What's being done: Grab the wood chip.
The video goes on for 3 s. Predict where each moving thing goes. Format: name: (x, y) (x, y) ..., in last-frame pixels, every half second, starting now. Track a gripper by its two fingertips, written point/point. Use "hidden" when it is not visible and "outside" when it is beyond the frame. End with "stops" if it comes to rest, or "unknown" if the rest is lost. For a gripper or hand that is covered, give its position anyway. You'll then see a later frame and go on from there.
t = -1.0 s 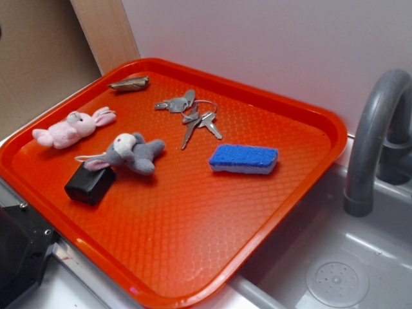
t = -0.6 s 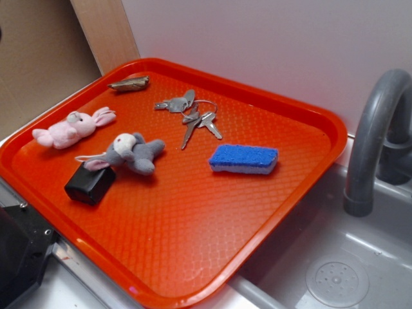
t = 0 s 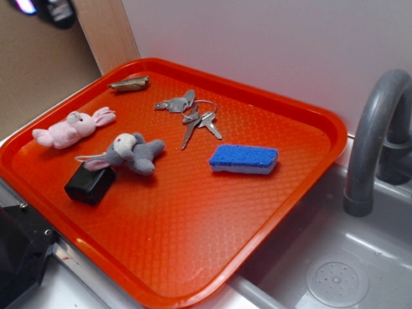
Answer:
brown wood chip: (130, 84) (130, 84) (130, 84) (130, 84) (130, 84) (128, 75) (126, 65)
robot's right gripper: (39, 14)/(64, 24) (88, 13)/(101, 37) (115, 31)/(121, 61) (119, 67)/(122, 95) (121, 74)/(123, 94) (127, 85)/(128, 96) (119, 76)/(126, 86)

